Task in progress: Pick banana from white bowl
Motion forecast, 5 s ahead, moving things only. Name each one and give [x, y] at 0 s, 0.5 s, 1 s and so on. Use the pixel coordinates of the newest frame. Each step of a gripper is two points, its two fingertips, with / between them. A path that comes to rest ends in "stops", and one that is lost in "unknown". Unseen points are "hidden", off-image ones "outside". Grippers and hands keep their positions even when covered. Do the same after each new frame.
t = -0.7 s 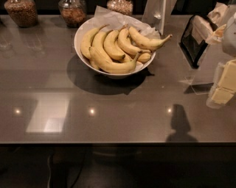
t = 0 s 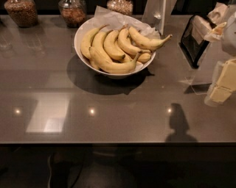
robot gripper: [209, 104]/[205, 39] [192, 91]/[189, 26] [174, 77]/[174, 13] [162, 63]/[162, 22] [153, 47]/[154, 36] [151, 44]/[149, 36] [150, 48]/[149, 34] [150, 50]/[150, 34] [152, 50]/[152, 35] [154, 50]/[154, 35] [154, 49]/[155, 35]

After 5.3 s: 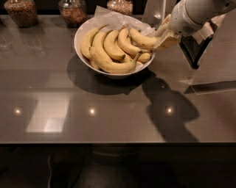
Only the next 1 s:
yellow banana: [149, 39] [154, 37] [162, 36]
robot gripper: [155, 48]/[155, 35] [159, 44]/[160, 30] [166, 41]/[166, 27]

